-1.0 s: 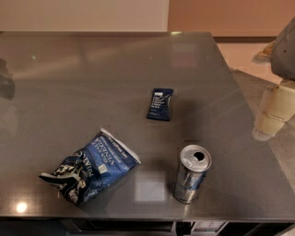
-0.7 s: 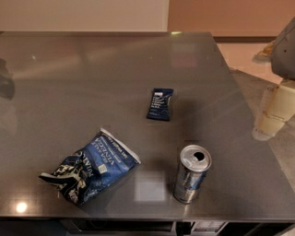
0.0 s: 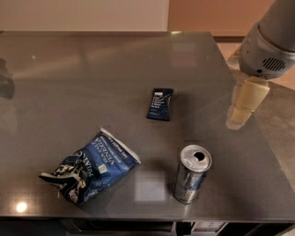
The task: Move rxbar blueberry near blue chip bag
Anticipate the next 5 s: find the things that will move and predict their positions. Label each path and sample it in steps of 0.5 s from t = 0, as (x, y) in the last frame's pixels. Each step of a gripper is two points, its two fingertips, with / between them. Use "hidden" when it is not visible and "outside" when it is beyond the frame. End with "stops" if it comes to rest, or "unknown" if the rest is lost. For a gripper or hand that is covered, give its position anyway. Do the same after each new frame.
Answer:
dark blue RXBAR snack bar: (160, 105) (160, 105) (160, 105) (160, 105) (160, 105) (160, 103) (157, 100) (158, 99) (159, 102) (150, 112) (142, 120)
robot gripper with beige fingers: (233, 126)/(230, 62) (212, 121)/(211, 65) (193, 119)/(194, 71) (179, 121)/(181, 79) (166, 123)/(170, 84) (160, 118)/(165, 86) (157, 112)/(160, 88) (158, 110)/(160, 88) (159, 113)/(160, 91) (152, 120)/(150, 103) (145, 126)/(141, 113)

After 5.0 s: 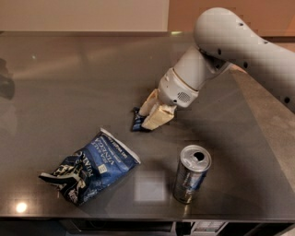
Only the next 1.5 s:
dark blue RXBAR snack bar: (142, 120) (136, 128) (136, 131) (136, 132)
robot gripper with beige fingers: (145, 126)/(141, 113) (138, 133)/(134, 126) (134, 135)/(132, 132) (132, 136)/(130, 133)

